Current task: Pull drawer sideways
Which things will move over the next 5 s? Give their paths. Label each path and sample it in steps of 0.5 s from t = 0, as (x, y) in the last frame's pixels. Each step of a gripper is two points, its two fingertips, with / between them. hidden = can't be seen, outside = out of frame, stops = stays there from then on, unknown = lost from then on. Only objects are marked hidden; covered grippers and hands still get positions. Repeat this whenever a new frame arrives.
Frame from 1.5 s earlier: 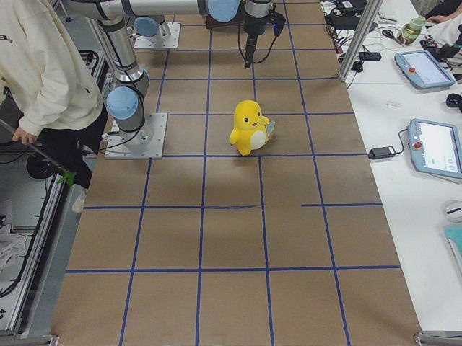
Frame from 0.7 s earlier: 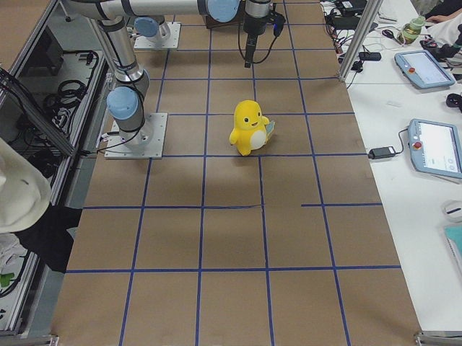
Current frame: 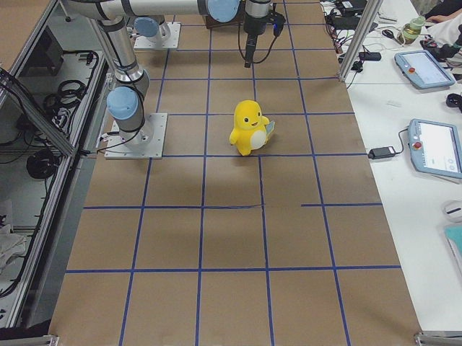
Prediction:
robot's left gripper: outside outside outside/(244, 12) (238, 5)/(238, 20) outside/(236, 15) outside/(236, 8) outside/(238, 7) outside/(236, 7) outside/(236, 7) outside/(236, 4) outside/(237, 2)

